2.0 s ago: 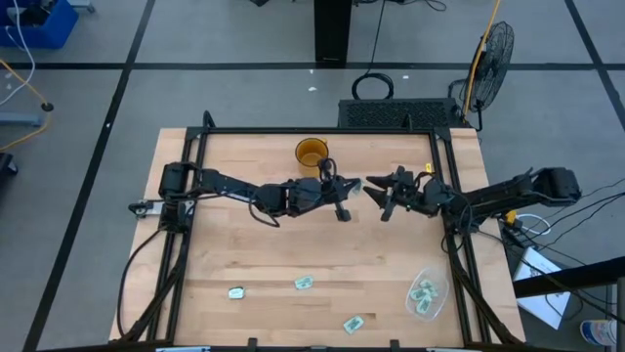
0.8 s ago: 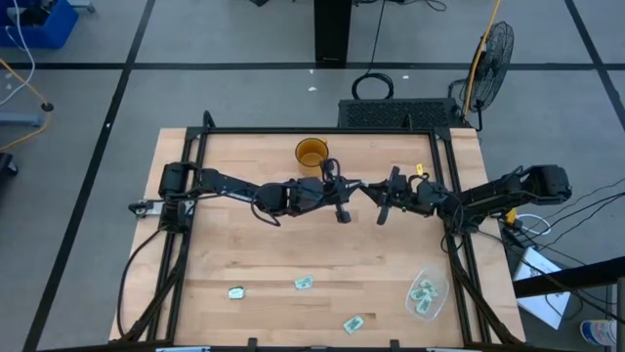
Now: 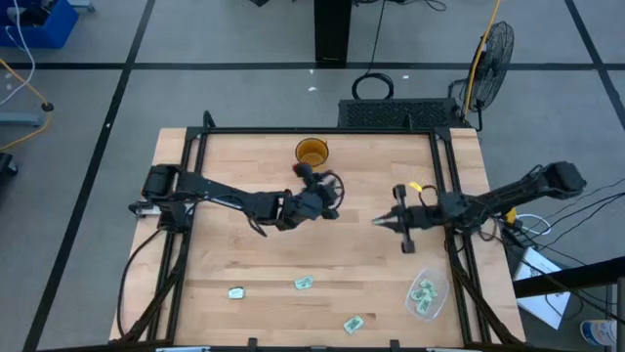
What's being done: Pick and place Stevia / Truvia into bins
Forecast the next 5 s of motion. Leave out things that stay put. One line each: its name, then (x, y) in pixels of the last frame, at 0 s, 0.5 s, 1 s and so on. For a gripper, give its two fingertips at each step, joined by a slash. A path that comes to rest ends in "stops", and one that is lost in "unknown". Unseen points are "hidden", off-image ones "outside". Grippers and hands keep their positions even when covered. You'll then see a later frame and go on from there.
green sweetener packet: (379, 222) (391, 230) (418, 292) (422, 295) (426, 298) stops
robot's left gripper: (331, 169)/(335, 176) (271, 146)/(278, 153) (253, 155)/(260, 161) (261, 161)/(268, 168) (263, 166)/(269, 172) (266, 208)/(269, 216) (245, 274)/(247, 281) (233, 285)/(235, 293) (235, 283)/(237, 290) (235, 288)/(236, 296) (241, 291)/(241, 291)
robot's right gripper: (373, 221)/(373, 221) (388, 229)/(388, 229) (423, 291)/(423, 291) (434, 295)/(434, 293) (433, 305)/(432, 300) (393, 254)/(392, 249) (378, 222)/(379, 212) (374, 209)/(375, 200) (373, 203)/(375, 194) stops

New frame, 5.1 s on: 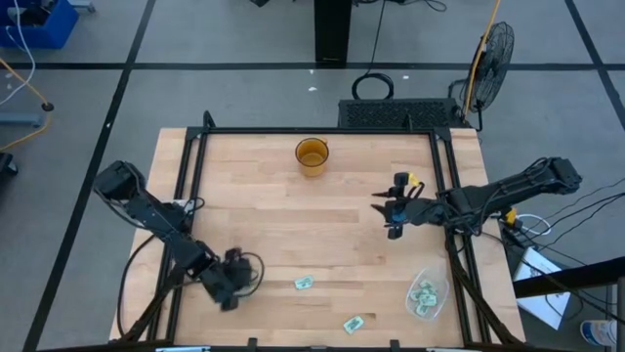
white and green sweetener packet: hidden (301, 216) (339, 201) (347, 198) (347, 197) (345, 195) (376, 228) (415, 271) (429, 285) hidden hidden
robot's left gripper: (250, 285)/(250, 285) (302, 215)/(302, 215) (342, 194)/(342, 194) (346, 195)/(346, 195) (345, 195)/(345, 196) (342, 191)/(344, 194) (318, 172)/(321, 176) (305, 168)/(308, 172) (302, 169)/(305, 173) (303, 166)/(307, 171) (306, 171)/(309, 176)
robot's right gripper: (371, 204)/(372, 195) (347, 209)/(348, 196) (341, 200)/(345, 188) (342, 199)/(345, 190) (344, 195)/(344, 195) (345, 196)/(345, 196) (364, 214)/(364, 214) (423, 279)/(423, 279) (431, 288)/(431, 287) (431, 291)/(433, 287) (425, 286)/(424, 282)

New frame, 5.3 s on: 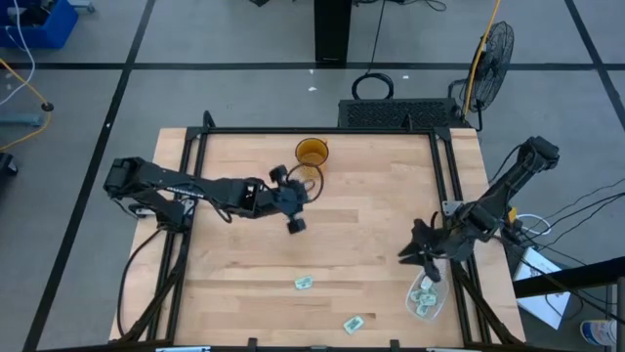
green sweetener packet: (304, 283) (304, 283) (304, 283) (304, 283) (305, 284) (309, 274) (318, 246) (327, 231) (336, 219) (344, 208) (367, 228)
robot's left gripper: (308, 191)/(310, 197) (298, 255)/(297, 260) (308, 271)/(307, 279) (310, 271)/(310, 278) (310, 274)/(309, 281) (312, 277)/(311, 283) (320, 254)/(320, 254) (337, 203)/(337, 203) (347, 203)/(348, 204) stops
robot's right gripper: (401, 262)/(400, 257) (378, 241)/(377, 235) (370, 242)/(368, 232) (359, 241)/(356, 231) (357, 236)/(355, 226) (357, 236)/(355, 226) (354, 235)/(353, 224) (344, 214)/(346, 204) (340, 211)/(342, 201) (341, 206)/(341, 206) (342, 208)/(342, 208)

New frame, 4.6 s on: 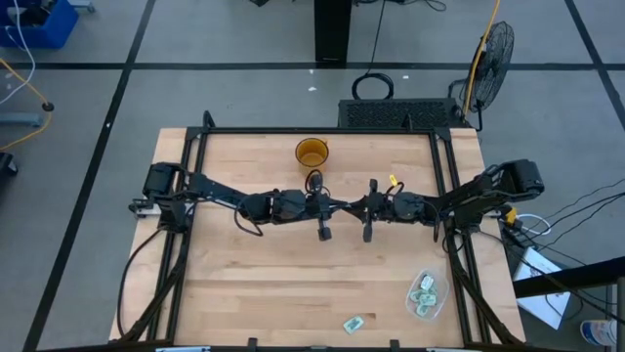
green sweetener packet: (346, 205) (372, 234) (398, 262) (424, 290) (424, 292) (429, 295) stops
robot's left gripper: (348, 203)/(348, 204) (346, 200)/(348, 207) (344, 201)/(346, 209) (341, 202)/(343, 210) (342, 189)/(344, 196) (341, 185)/(343, 192) (337, 256)/(333, 263) (346, 301)/(343, 308) (362, 310)/(358, 319) (363, 313)/(358, 325) (359, 315)/(356, 325)
robot's right gripper: (341, 206)/(341, 206) (344, 210)/(344, 210) (395, 274)/(395, 274) (429, 299)/(429, 298) (429, 299)/(430, 295) (425, 297)/(425, 294) (388, 249)/(387, 243) (379, 251)/(378, 246) (375, 266)/(373, 261) stops

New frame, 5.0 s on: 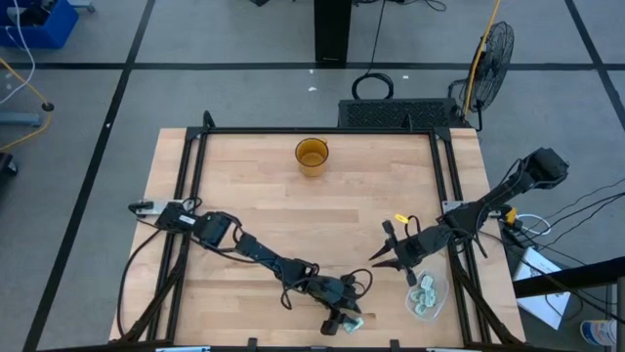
green sweetener packet: (353, 324) (356, 310) (363, 273) (367, 257) (369, 250) (370, 248) (374, 245) (413, 301) hidden (423, 300) (420, 297)
robot's left gripper: (359, 315)/(356, 325) (360, 310)/(360, 311) (369, 265)/(369, 265) (372, 247)/(372, 248) (375, 243)/(374, 246) (374, 241)/(374, 246) (378, 246)/(377, 258) (379, 254)/(378, 267) stops
robot's right gripper: (372, 265)/(370, 260) (372, 265)/(370, 260) (373, 257)/(371, 247) (373, 253)/(372, 244) (373, 249)/(373, 247) (372, 246)/(372, 246) (374, 244)/(374, 244) (412, 299)/(412, 298) (425, 299)/(424, 299) stops

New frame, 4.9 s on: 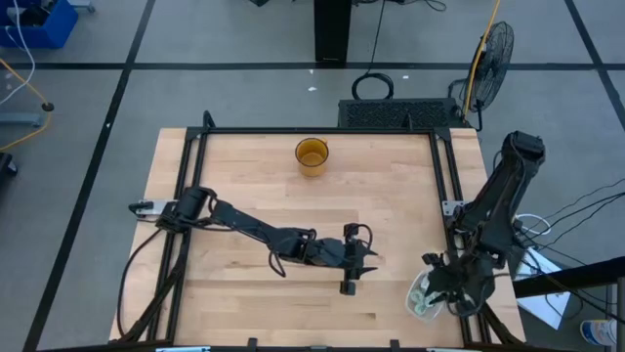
robot's left gripper: (378, 256)/(377, 269) (344, 227)/(343, 242) (297, 202)/(296, 217) (256, 189)/(255, 202) (255, 199)/(254, 209) (243, 196)/(241, 206) (246, 195)/(245, 204) (249, 203)/(249, 212) stops
robot's right gripper: (431, 304)/(427, 298) (419, 264)/(416, 258) (423, 271)/(419, 265) (417, 254)/(413, 248) (405, 237)/(402, 231) (402, 225)/(399, 219) (401, 229)/(398, 223) stops

